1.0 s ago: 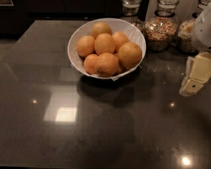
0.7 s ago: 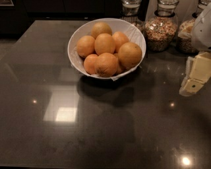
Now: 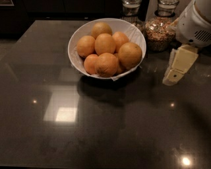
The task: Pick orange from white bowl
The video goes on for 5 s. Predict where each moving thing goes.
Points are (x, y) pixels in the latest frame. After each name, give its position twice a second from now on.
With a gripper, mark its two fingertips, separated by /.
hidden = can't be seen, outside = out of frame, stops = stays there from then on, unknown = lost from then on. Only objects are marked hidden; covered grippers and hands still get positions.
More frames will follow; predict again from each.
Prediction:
robot gripper: (167, 83)/(168, 29) (152, 70)/(159, 21) (145, 67)/(153, 21) (140, 67)/(150, 23) (133, 66)/(146, 24) (130, 65)/(142, 28) (128, 67)/(138, 30) (126, 68)/(135, 32) (125, 67)/(133, 33) (124, 67)/(130, 36) (124, 65)/(128, 42)

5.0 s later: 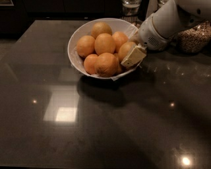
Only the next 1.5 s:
orange: (130, 54) (130, 54) (130, 48) (130, 41)
robot gripper: (124, 65)/(128, 42) (124, 64)/(128, 42) (124, 59)/(128, 35) (124, 53)/(128, 28)

